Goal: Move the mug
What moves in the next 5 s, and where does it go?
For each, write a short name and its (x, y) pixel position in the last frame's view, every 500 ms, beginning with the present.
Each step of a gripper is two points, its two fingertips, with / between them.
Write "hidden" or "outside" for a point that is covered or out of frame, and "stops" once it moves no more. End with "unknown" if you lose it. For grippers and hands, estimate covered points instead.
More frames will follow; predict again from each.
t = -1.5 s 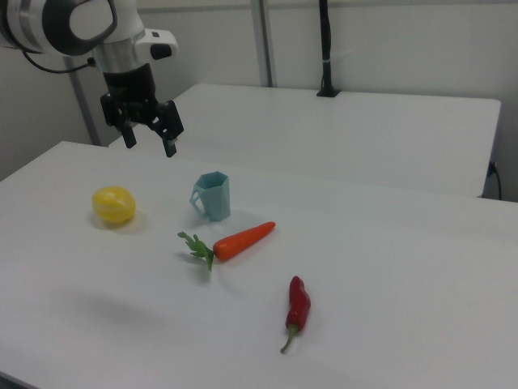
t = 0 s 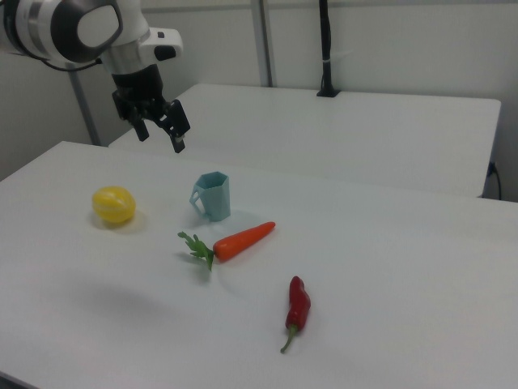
light blue hexagonal mug: (211, 196) (211, 196) (211, 196) (211, 196) (211, 196) (211, 196) (213, 195) (214, 195) (220, 180) (221, 166) (199, 161)
gripper: (180, 150)/(148, 140) (179, 151)/(160, 135) (186, 169)/(171, 153) (196, 188)/(184, 175) (201, 205)/(190, 194) (205, 216)/(196, 207) (206, 213)/(198, 205) (206, 215)/(202, 211) (209, 214)/(205, 211) (215, 183)/(211, 179) (203, 161)/(199, 157)

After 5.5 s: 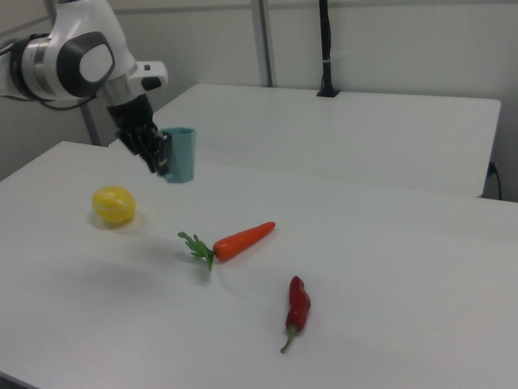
light blue hexagonal mug: (176, 155) (160, 216) (154, 253) (159, 261) (163, 269) stops
gripper: (166, 173)/(158, 171) (144, 230)/(135, 230) (149, 278)/(140, 277) (158, 288)/(150, 286) (159, 288)/(150, 287) (161, 300)/(140, 296) (160, 282)/(127, 274) (141, 197)/(107, 191) (137, 168)/(105, 155) (166, 154)/(131, 145) (174, 147)/(138, 139)

